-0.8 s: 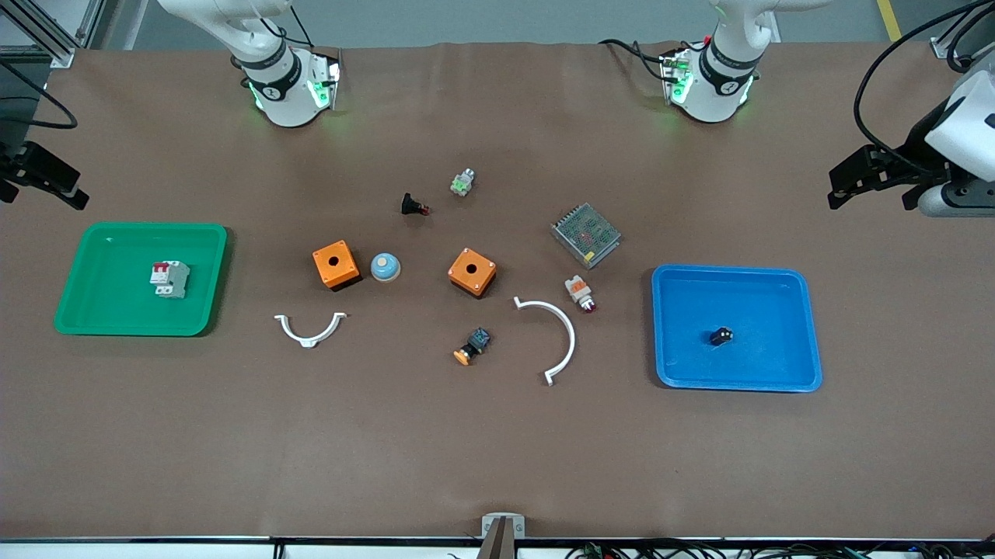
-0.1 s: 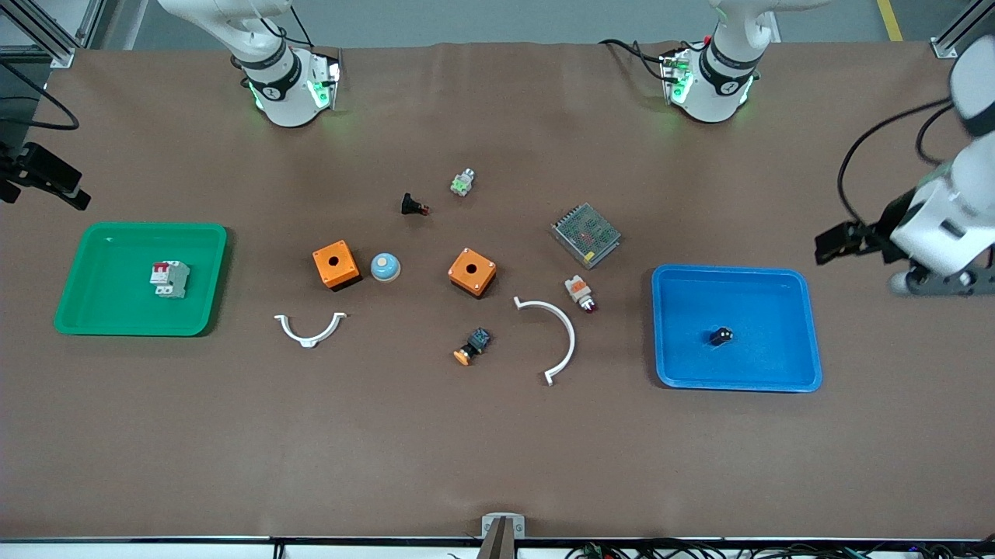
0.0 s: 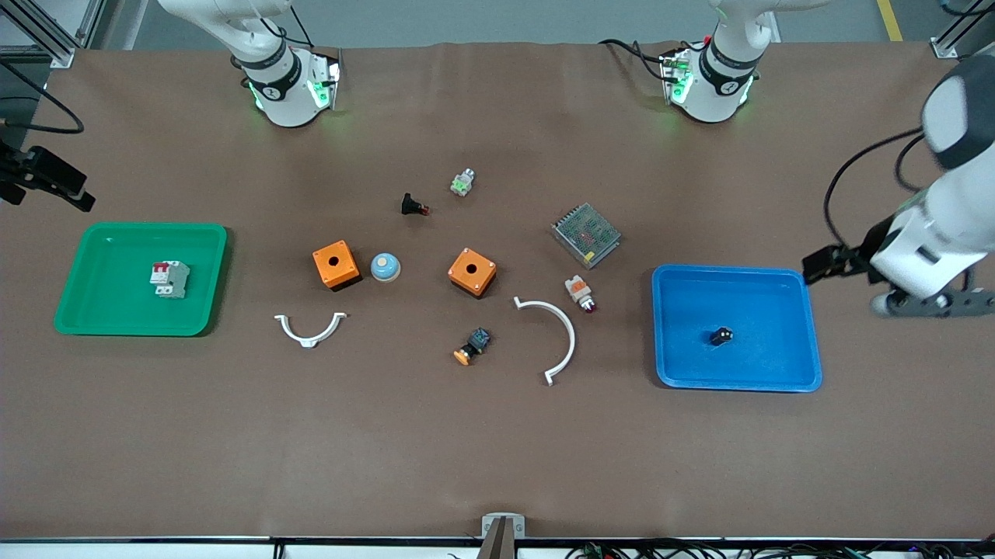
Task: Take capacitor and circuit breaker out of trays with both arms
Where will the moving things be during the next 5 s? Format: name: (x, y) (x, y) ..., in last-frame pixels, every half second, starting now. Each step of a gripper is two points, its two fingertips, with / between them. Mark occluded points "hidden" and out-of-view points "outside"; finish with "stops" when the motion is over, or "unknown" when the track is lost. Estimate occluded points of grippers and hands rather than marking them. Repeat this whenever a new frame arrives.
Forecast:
white circuit breaker with red switch: (169, 278) (169, 278) (169, 278) (169, 278) (169, 279) (171, 282) (190, 287) (245, 291) (323, 298) (356, 314) (361, 320)
small black capacitor: (720, 335) (720, 335) (720, 335) (719, 335) (715, 333) (714, 332) hidden hidden hidden (535, 250) (535, 250)
robot's left gripper: (810, 277)/(869, 276) (743, 331)/(791, 331) (708, 341)/(745, 342) (706, 339)/(733, 340) (710, 335)/(725, 336) (674, 324)/(690, 325) (557, 267)/(572, 266) (525, 252)/(539, 250) (521, 266)/(553, 260) (649, 314)/(700, 295) (793, 291)/(857, 278)
robot's right gripper: (24, 199)/(88, 206) (74, 240)/(128, 248) (90, 279)/(136, 280) (124, 286)/(164, 284) (146, 281)/(178, 278) (157, 282)/(173, 281) (169, 288)/(184, 287) (240, 292)/(257, 296) (313, 303)/(329, 311) (352, 314)/(367, 321) (327, 309)/(360, 326)

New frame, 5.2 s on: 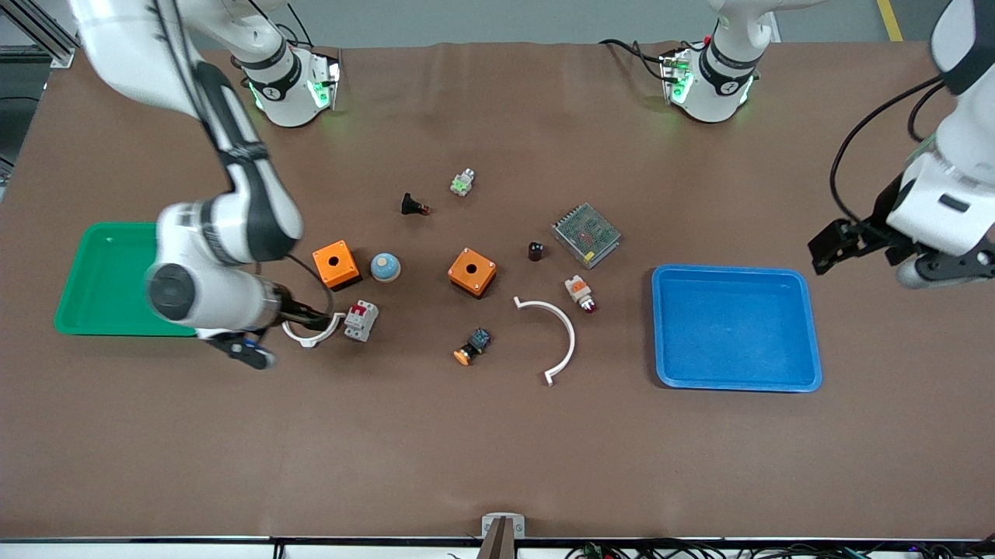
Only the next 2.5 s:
robot's left gripper: (818, 272)/(884, 262) (838, 205)/(903, 201) (814, 182)/(880, 180) stops
robot's right gripper: (292, 301)/(328, 319) (164, 267)/(208, 281) (97, 221)/(153, 232) (50, 224)/(111, 233) outside/(67, 202) outside/(66, 195)

